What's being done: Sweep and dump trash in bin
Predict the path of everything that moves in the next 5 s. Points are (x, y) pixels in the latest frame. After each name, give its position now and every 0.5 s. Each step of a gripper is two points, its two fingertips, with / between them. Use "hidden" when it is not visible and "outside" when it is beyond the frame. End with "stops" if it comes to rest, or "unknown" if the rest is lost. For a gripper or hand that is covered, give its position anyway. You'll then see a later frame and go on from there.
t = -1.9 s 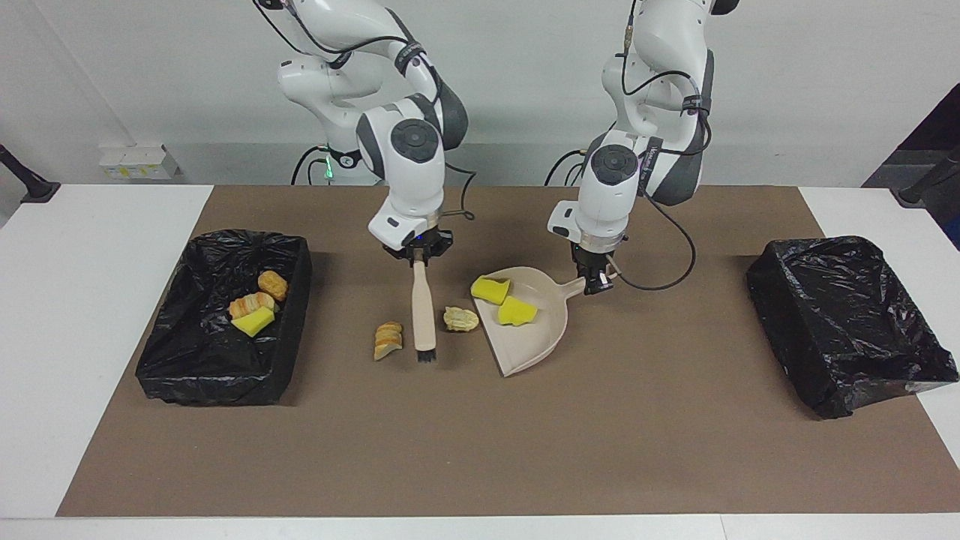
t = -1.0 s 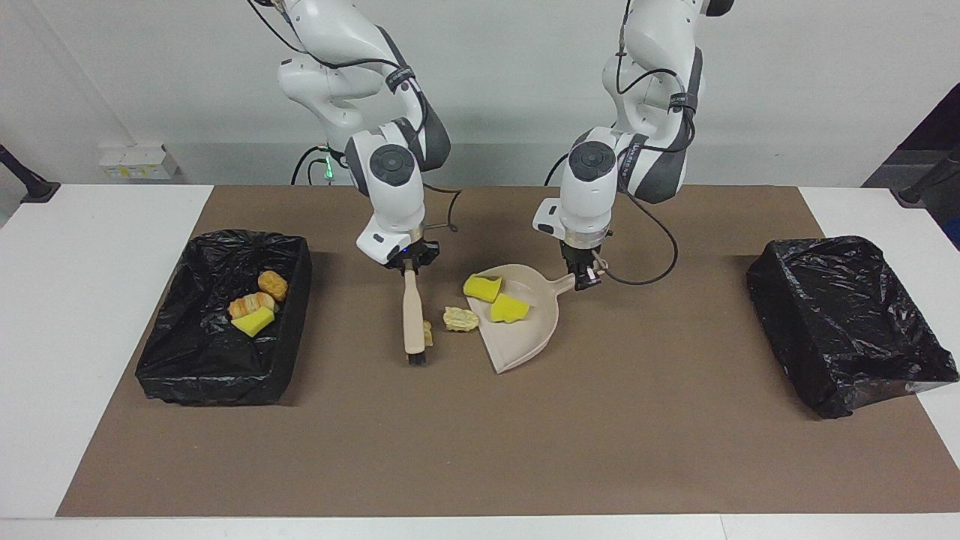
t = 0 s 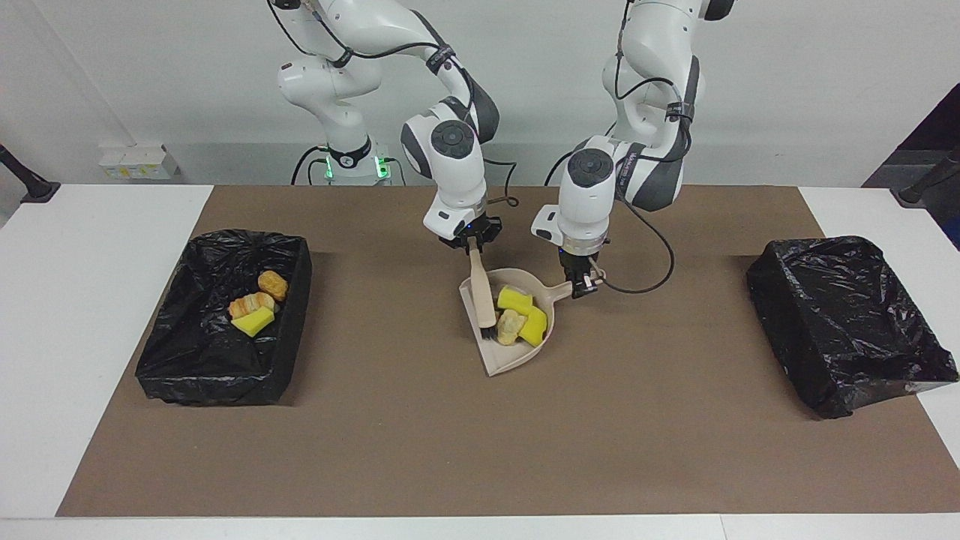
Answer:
beige hand brush: (482, 291) (494, 284) (498, 287) (499, 288) (496, 287) (521, 268) (533, 255) stops
beige dustpan: (510, 318) (509, 323) (539, 328) (594, 328) (643, 320) (769, 288) (851, 277) (883, 288) (923, 272) (927, 264) (861, 296)
yellow-green sponge: (514, 300) (535, 302) (565, 307) (623, 306) (672, 298) (800, 267) (883, 254) (879, 282) (867, 308) stops
yellow-green sponge: (533, 326) (536, 338) (567, 344) (624, 347) (674, 341) (803, 312) (889, 298) (899, 316) (900, 347) (902, 363) (900, 363)
brown croissant piece: (502, 320) (517, 315) (542, 316) (596, 315) (643, 308) (767, 278) (848, 266) (853, 285) (841, 303) stops
pale bread piece: (510, 326) (524, 326) (555, 332) (612, 332) (662, 325) (790, 294) (873, 282) (856, 310) (840, 335) stops
robot's left gripper: (568, 296)/(574, 307) (577, 300)/(582, 311) (603, 302)/(608, 314) (675, 298)/(682, 311) (773, 282)/(781, 297) (887, 254)/(896, 268) outside outside outside outside (906, 247)/(920, 261)
robot's right gripper: (479, 248)/(489, 246) (481, 248)/(492, 246) (484, 249)/(495, 247) (484, 249)/(495, 247) (481, 247)/(492, 244) (511, 225)/(522, 223) (521, 216)/(531, 216) (524, 215)/(534, 215) (524, 220)/(533, 220) stops

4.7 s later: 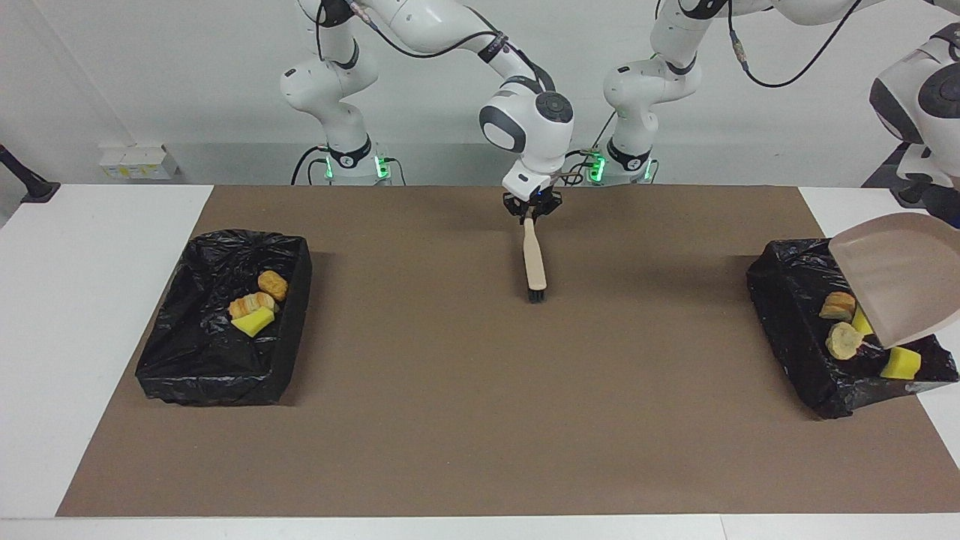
beige dustpan: (909, 274) (820, 314) (745, 356) (691, 393) (624, 409) (572, 412) (551, 420) (528, 382) stops
robot's left gripper: outside (858, 260)/(874, 272) (782, 285)/(800, 294) (694, 323)/(711, 329) (621, 336)/(637, 341) (550, 346)/(566, 348) (548, 336)/(563, 337) (525, 314)/(541, 315) (566, 305)/(613, 303) (678, 292)/(729, 292) (723, 254)/(775, 256)
robot's right gripper: (522, 223)/(532, 223) (522, 224)/(532, 223) (520, 226)/(530, 226) (516, 229)/(533, 229) (485, 232)/(525, 231) (396, 206)/(443, 207) (321, 196)/(373, 198) (287, 200)/(342, 204) (272, 204)/(327, 209) (258, 207)/(312, 213) (262, 202)/(316, 208)

